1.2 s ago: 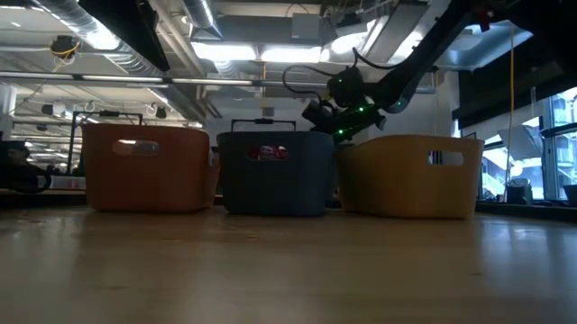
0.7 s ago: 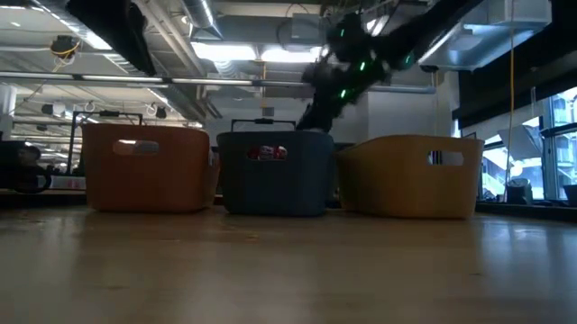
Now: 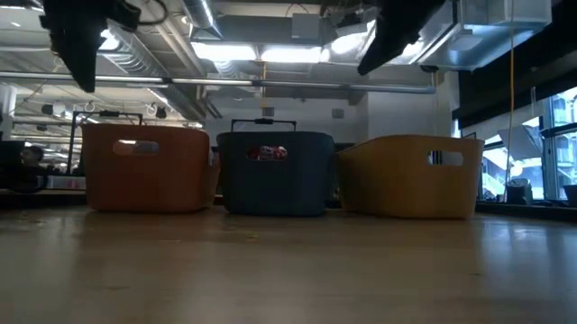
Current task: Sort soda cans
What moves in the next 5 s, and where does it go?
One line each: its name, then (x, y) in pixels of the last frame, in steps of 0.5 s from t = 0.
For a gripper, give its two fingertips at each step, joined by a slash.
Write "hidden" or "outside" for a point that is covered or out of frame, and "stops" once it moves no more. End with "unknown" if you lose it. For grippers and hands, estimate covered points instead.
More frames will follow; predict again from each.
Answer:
orange plastic bin: (150, 168) (150, 168) (156, 168) (177, 169) (195, 171) (203, 171) (208, 172) (216, 172) stops
blue plastic bin: (275, 174) (275, 174) (277, 174) (292, 174) (307, 175) (312, 175) (316, 175) (323, 176) stops
yellow plastic bin: (410, 176) (410, 176) (410, 176) (410, 176) (412, 176) (415, 177) (421, 177) (431, 177) stops
robot's left gripper: (89, 88)/(94, 91) (90, 109)/(78, 114) (92, 139)/(85, 149) (128, 154)/(118, 165) (164, 151)/(153, 164) (177, 150)/(164, 163) (185, 163)/(171, 176) (190, 160)/(180, 174) (175, 135)/(169, 149) (188, 89)/(189, 82) (194, 4)/(194, 3)
robot's right gripper: (358, 61)/(359, 64) (364, 45)/(362, 50) (373, 95)/(369, 92) (383, 115)/(378, 112) (384, 116)/(379, 114) (383, 116)/(379, 112) (383, 116)/(379, 112) (378, 113)/(377, 108) (377, 70)/(377, 72) (362, 33)/(361, 41) (367, 12)/(366, 14)

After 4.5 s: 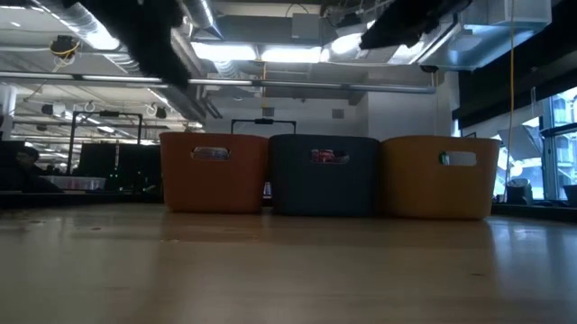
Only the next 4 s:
robot's left gripper: (188, 89)/(189, 82) (194, 4)/(194, 3) (160, 4)/(160, 4) (155, 55)/(154, 54) (147, 70)/(146, 69) (145, 77)/(144, 77) stops
robot's right gripper: (362, 33)/(361, 41) (367, 12)/(366, 14) (404, 2)/(403, 3) (428, 44)/(427, 45) (448, 64)/(447, 66) (453, 82)/(452, 83) stops

